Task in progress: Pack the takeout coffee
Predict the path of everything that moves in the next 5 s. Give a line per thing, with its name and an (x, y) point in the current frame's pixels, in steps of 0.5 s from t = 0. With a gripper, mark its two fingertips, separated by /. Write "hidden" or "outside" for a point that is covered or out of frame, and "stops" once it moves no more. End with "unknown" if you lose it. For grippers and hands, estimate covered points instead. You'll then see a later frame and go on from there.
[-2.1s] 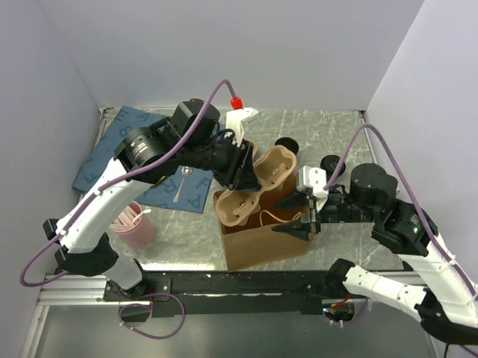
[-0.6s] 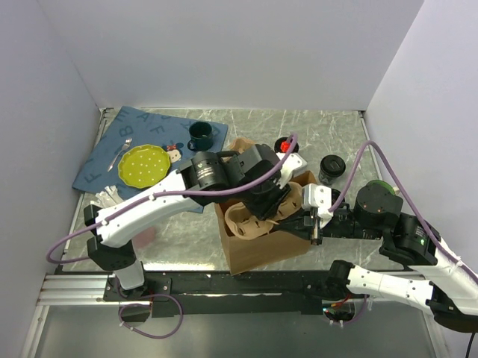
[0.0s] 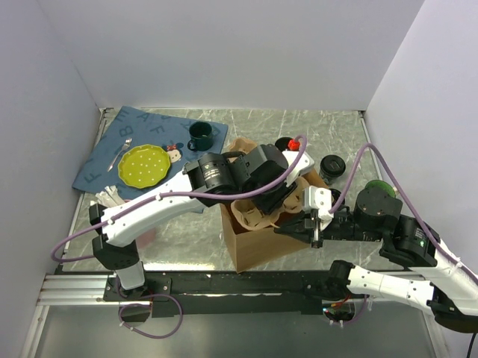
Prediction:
brown paper bag: (270, 220) (269, 219) (269, 219) (269, 219) (269, 219) (269, 219) (255, 197) (254, 210) (258, 230) (258, 230) (255, 227)
cardboard cup carrier: (270, 202) (273, 200) (270, 210) (265, 221) hidden hidden hidden hidden hidden hidden hidden
robot's left gripper: (275, 196)/(281, 205) (274, 192)/(281, 200) (270, 206)/(276, 214) (268, 213)/(274, 221) (262, 220)/(269, 230) (263, 199)/(280, 217) (259, 190)/(285, 205) (246, 195)/(272, 207) (237, 202)/(262, 213) (212, 248)/(235, 252) (208, 269)/(229, 271)
robot's right gripper: (271, 228)/(271, 228) (274, 231)/(274, 231) (274, 231)/(274, 231) (275, 230)/(275, 230) (272, 232)/(272, 232) (271, 228)/(271, 228) (275, 223)/(276, 217) (289, 201)/(297, 194) (305, 211)/(316, 209) (299, 244)/(312, 246) (302, 253)/(312, 255)

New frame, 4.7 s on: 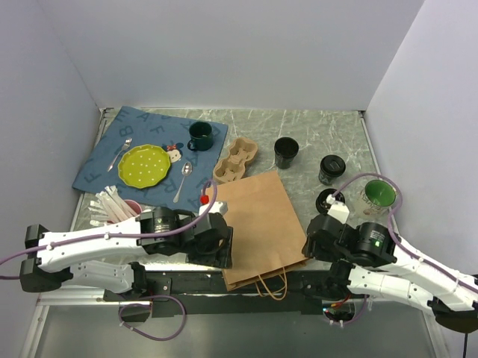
brown paper bag: (258, 230) (252, 226) (249, 224) (254, 222) (264, 222) (278, 219) (278, 217) (276, 213) (269, 203) (265, 204) (261, 202)
robot's left gripper: (210, 262)/(231, 265) (211, 271)/(230, 274) (214, 245)/(235, 247) (207, 220)/(229, 223) (209, 215)/(231, 220) (223, 218)/(247, 226) (218, 222)/(236, 229) (225, 205)/(225, 205) (219, 220)/(220, 220) (216, 214)/(217, 214) (215, 210)/(216, 210)
robot's right gripper: (302, 250)/(315, 252) (304, 253)/(305, 253) (296, 244)/(296, 244) (301, 226)/(301, 226) (320, 219)/(320, 219) (332, 213)/(332, 213) (331, 209)/(331, 209) (332, 186)/(337, 196) (302, 196)/(315, 202) (304, 189)/(317, 193) (300, 202)/(315, 204)

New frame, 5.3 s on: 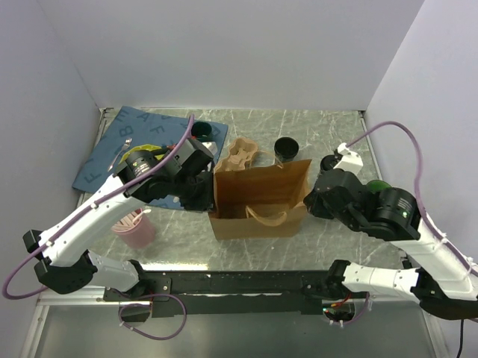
brown paper bag: (260, 201) (258, 194) (250, 217) (254, 222) (250, 222) (249, 220) (252, 212) (251, 209) (248, 215) (246, 223) (241, 231)
robot's left gripper: (214, 209)/(216, 209) (210, 189)/(211, 189) (201, 198)/(217, 197) (198, 200)/(212, 200) (208, 196)/(208, 196) (203, 202)/(203, 202) (209, 178)/(209, 178) (202, 197)/(202, 197) (201, 200)/(201, 200) (200, 211)/(200, 211) (195, 215)/(195, 215)
robot's right gripper: (304, 198)/(306, 199) (307, 194)/(307, 194) (290, 193)/(302, 194) (295, 192)/(310, 194) (295, 183)/(313, 185) (298, 200)/(305, 200) (308, 189)/(308, 189) (303, 188)/(315, 189) (323, 140)/(341, 148) (307, 157)/(324, 163) (288, 168)/(303, 171)

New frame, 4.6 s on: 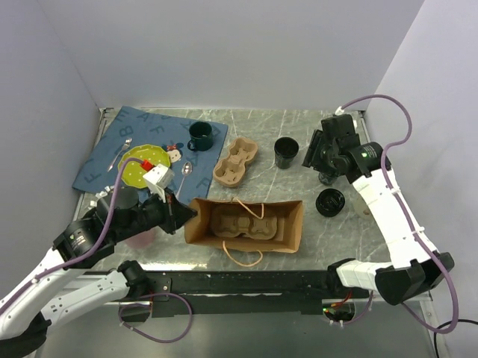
brown paper bag: (245, 225) (239, 233) (233, 242) (249, 227) (253, 221) (253, 220) (253, 219) (249, 218) stops
cardboard cup carrier: (243, 225) (243, 232) (243, 240) (248, 230) (240, 232) (239, 232) (240, 232) hidden hidden hidden hidden
black lidded coffee cup: (331, 169) (331, 169) (331, 169) (331, 169) (331, 169) (331, 169) (331, 169) (334, 168) (318, 124) (307, 152) (281, 182)
robot's left gripper: (197, 210)/(197, 210) (191, 221)/(191, 221) (189, 234)/(189, 234) (203, 217)/(203, 217) (207, 203)/(207, 203) (207, 203)/(207, 203) (206, 202)/(206, 202) (198, 201)/(209, 202) (188, 198)/(204, 198) (180, 197)/(194, 197) (203, 188)/(203, 188)
robot's right gripper: (304, 161)/(320, 167) (284, 180)/(297, 182) (288, 199)/(302, 201) (307, 158)/(331, 165) (326, 158)/(348, 165) (324, 160)/(346, 167) (325, 162)/(345, 167) (327, 161)/(347, 165) (315, 117)/(340, 118) (315, 162)/(335, 146) (289, 189)/(300, 170)

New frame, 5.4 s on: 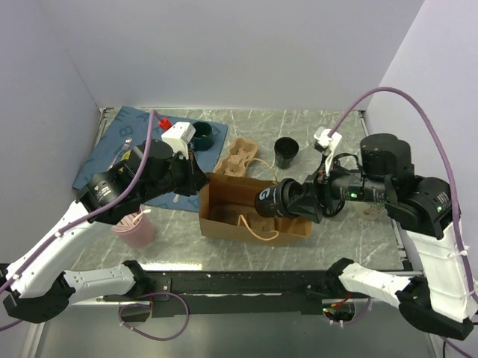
brown paper bag: (254, 210) (245, 209) (244, 205) (246, 209) (253, 208) (258, 208) (257, 221) (255, 224) (251, 225) (249, 225) (251, 221)
cardboard cup carrier: (243, 219) (240, 222) hidden (243, 221) (250, 215) (256, 211) (256, 217) (255, 219) (253, 219) (252, 219) hidden
black lidded coffee cup: (279, 200) (272, 203) (270, 201) (271, 212) (273, 212) (273, 213) hidden hidden hidden hidden hidden
robot's left gripper: (209, 178)/(209, 178) (199, 181)/(210, 183) (186, 189)/(200, 190) (201, 189)/(202, 189) (222, 181)/(222, 181) (211, 182)/(221, 186) (199, 197)/(210, 201) (203, 209)/(209, 212) (202, 204)/(206, 206) (204, 205)/(205, 205) (205, 207)/(205, 207)
robot's right gripper: (286, 206)/(299, 186) (273, 207)/(290, 187) (269, 206)/(287, 186) (273, 218)/(290, 198) (281, 212)/(299, 191) (271, 224)/(287, 202) (260, 233)/(277, 211) (253, 233)/(272, 212) (248, 233)/(268, 212) (245, 234)/(265, 214) (235, 238)/(251, 214)

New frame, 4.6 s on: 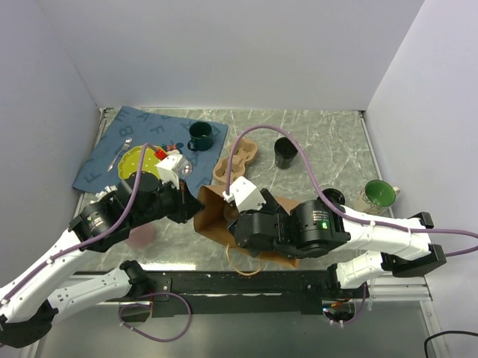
brown paper bag: (249, 225) (252, 220) (257, 219) (254, 220) (248, 221) stops
robot's left gripper: (204, 205)/(204, 205) (205, 209)/(205, 209) (208, 219)/(208, 219) (208, 213)/(210, 214) (203, 218)/(204, 218) (199, 221)/(203, 223) (201, 226)/(202, 226) (194, 223)/(202, 227) (193, 216)/(201, 220) (196, 215)/(203, 218) (203, 216)/(203, 216)
robot's right gripper: (244, 235)/(264, 215) (238, 240)/(252, 216) (262, 228)/(275, 206) (272, 227)/(282, 204) (262, 231)/(266, 207) (261, 232)/(264, 209) (259, 224)/(264, 201) (260, 227)/(264, 205) (260, 227)/(265, 205) (261, 228)/(268, 206) (265, 227)/(269, 205)

